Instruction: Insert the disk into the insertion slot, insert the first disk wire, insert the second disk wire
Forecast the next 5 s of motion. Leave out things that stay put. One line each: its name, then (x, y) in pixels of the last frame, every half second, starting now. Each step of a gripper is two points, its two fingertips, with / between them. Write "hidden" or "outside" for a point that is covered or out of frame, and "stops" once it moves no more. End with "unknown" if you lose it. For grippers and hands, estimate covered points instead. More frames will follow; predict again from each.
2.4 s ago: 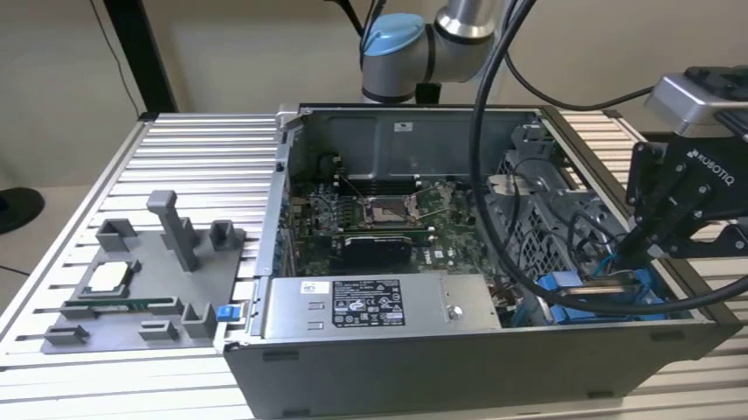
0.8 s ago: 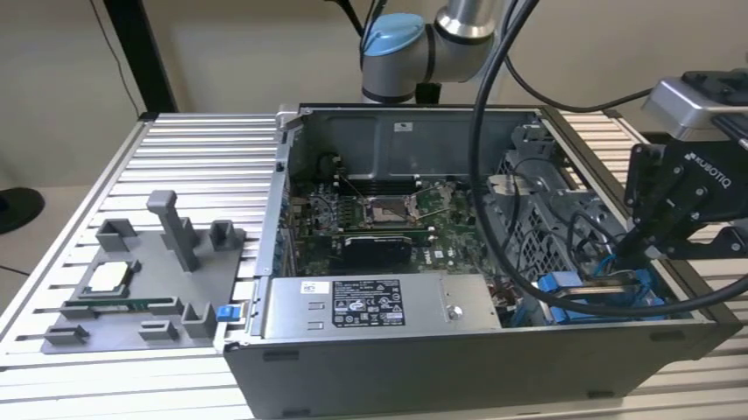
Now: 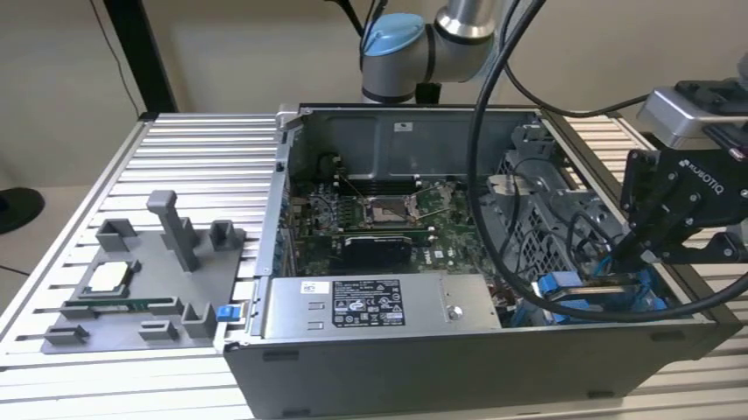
gripper: (624, 260)/(624, 260) (623, 261)/(623, 261) (621, 262)/(621, 262) (621, 263)/(621, 263) (620, 264)/(620, 264) (620, 264)/(620, 264) (619, 265)/(619, 265) (618, 267)/(618, 267) (617, 268)/(617, 268) stops

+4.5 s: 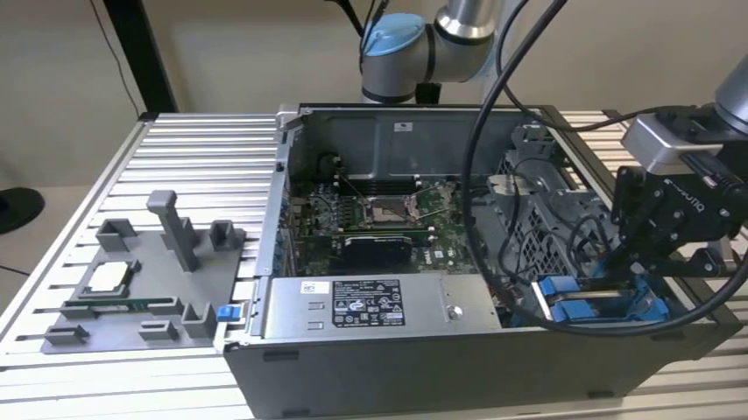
gripper: (615, 270)/(615, 270) (614, 273)/(614, 273) (599, 239)/(642, 299) (598, 234)/(647, 302) (603, 227)/(653, 295) (609, 218)/(661, 287) (614, 211)/(668, 280) (615, 209)/(670, 277) (616, 208)/(672, 277) (621, 207)/(677, 276) (626, 204)/(684, 273)

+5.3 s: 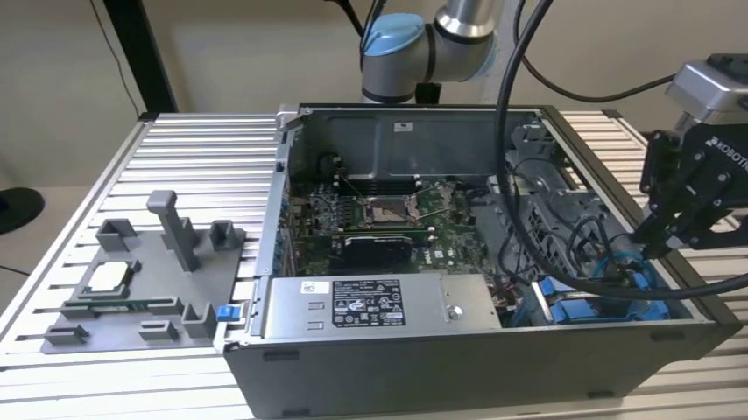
gripper: (629, 204)/(686, 273) (635, 204)/(694, 272) stops

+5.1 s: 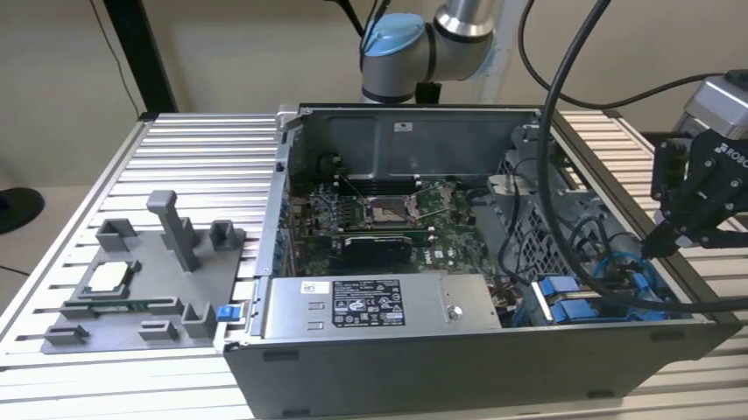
thin black disk data cable: (614, 244) (614, 244) (614, 244) (614, 241) (610, 236) (607, 232) (605, 227) (602, 223) (596, 220) (587, 219) (585, 219)
gripper: (635, 207)/(699, 273) (635, 208)/(698, 273) (635, 208)/(698, 273) (656, 242)/(656, 242) (651, 239)/(651, 239) (648, 234)/(648, 234) (647, 227)/(647, 227) (646, 222)/(646, 222) (636, 222)/(636, 222) (620, 223)/(620, 223) (616, 224)/(616, 224)

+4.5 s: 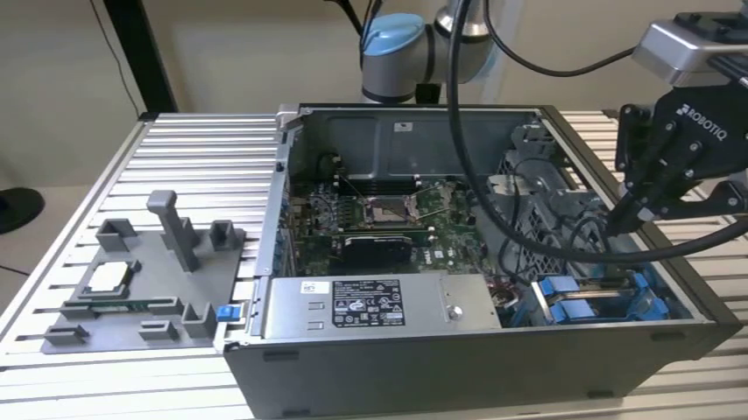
thin black disk data cable: (587, 219) (585, 219) (584, 219) (584, 220) (582, 226) (580, 232) (578, 238) (577, 245) (576, 248) stops
gripper: (620, 223)/(620, 223) (616, 224)/(616, 224) (616, 224)/(616, 224) (616, 225)/(616, 225) (615, 232)/(615, 232) (612, 242)/(612, 242) (611, 252)/(611, 252) (612, 264)/(612, 264) (611, 272)/(611, 272) stops

